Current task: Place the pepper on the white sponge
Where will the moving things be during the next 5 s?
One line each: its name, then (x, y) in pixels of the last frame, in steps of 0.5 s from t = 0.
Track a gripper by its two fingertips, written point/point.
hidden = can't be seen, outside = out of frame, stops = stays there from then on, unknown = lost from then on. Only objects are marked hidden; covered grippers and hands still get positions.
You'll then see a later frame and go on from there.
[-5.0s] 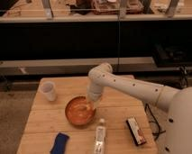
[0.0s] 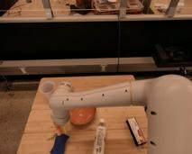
small orange pepper: (59, 130) (58, 131) (58, 132) (58, 133) (57, 134) (57, 135) (57, 136) (56, 137) (56, 138) (56, 140) (55, 138)
robot's right gripper: (60, 129)/(56, 127) (58, 130)/(54, 127) (58, 130)/(54, 128) (57, 131)/(53, 129) (57, 131)/(53, 129) (58, 131)/(54, 128) (57, 134)/(53, 132) (54, 142)/(53, 141) (54, 146)/(50, 144) (55, 142)/(52, 140) (55, 136)/(52, 134)

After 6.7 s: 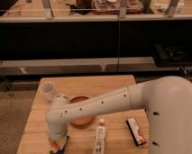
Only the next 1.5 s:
robot's right gripper: (54, 146)/(51, 144) (57, 148)/(49, 145) (63, 151)/(43, 143) (64, 152)/(42, 142)

